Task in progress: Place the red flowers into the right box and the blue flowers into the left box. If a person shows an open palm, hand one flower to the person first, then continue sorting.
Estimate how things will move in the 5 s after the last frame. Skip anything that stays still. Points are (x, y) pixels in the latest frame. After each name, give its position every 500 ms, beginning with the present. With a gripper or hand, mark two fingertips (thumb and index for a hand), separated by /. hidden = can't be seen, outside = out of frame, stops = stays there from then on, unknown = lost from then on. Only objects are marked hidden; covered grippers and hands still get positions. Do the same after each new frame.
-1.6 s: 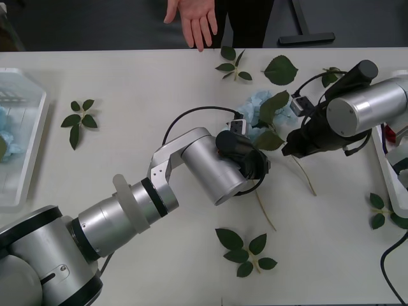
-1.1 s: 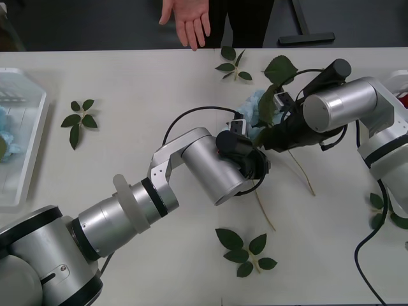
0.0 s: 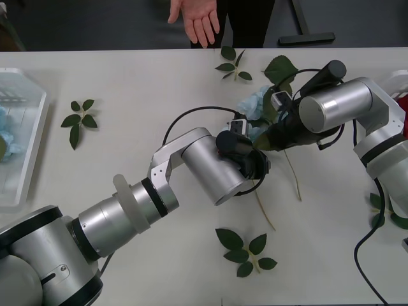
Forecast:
human hand: (170, 23)/(195, 43) (188, 17)/(211, 34) (198, 13)/(221, 29) outside outside outside (205, 6)/(202, 10) outside outside outside outside
robot's left gripper: (268, 164)/(234, 165) (268, 164)/(234, 165) (268, 164)/(234, 165) (268, 164)/(235, 165) (268, 164)/(235, 165) (268, 164)/(235, 165) (268, 164)/(235, 165) (268, 164)/(235, 165) (268, 165)/(235, 165) (261, 159)/(224, 158) (196, 140)/(164, 124)
robot's right gripper: (278, 141)/(278, 141) (321, 77)/(321, 77) outside outside outside outside outside (284, 43)/(296, 33) (301, 82)/(312, 69) (303, 90)/(314, 76) (308, 124)/(318, 107)

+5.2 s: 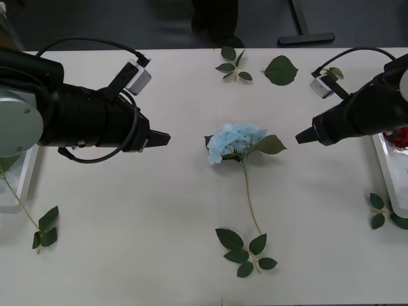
blue hydrangea flower: (243, 153) (243, 153) (243, 153) (243, 153) (243, 153) (244, 154) (246, 132) (253, 81) hidden hidden hidden
human hand: outside outside outside outside outside outside (187, 10)/(203, 26) (163, 43)/(182, 65) outside outside outside
robot's left gripper: (166, 138)/(140, 114) (128, 155)/(118, 119) (120, 169)/(117, 142) (130, 173)/(127, 147) stops
robot's right gripper: (298, 138)/(316, 127) (278, 164)/(305, 157) (252, 176)/(282, 174) (234, 170)/(262, 169) (229, 170)/(257, 168) (243, 168)/(244, 168) (245, 147)/(245, 147) (250, 94)/(250, 94) outside outside outside

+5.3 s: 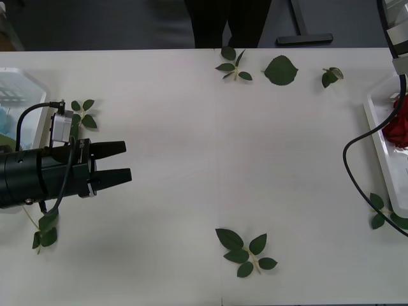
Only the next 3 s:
robot's left gripper: (130, 173)/(126, 148) (130, 173)/(126, 148) (130, 173)/(126, 148) (130, 172)/(126, 148) (129, 170)/(126, 146) (134, 170)/(132, 139) (135, 207)/(135, 166)
robot's right gripper: outside outside outside (298, 80)/(306, 60) (338, 126)/(336, 105) (346, 138)/(344, 116) (346, 142)/(343, 114)

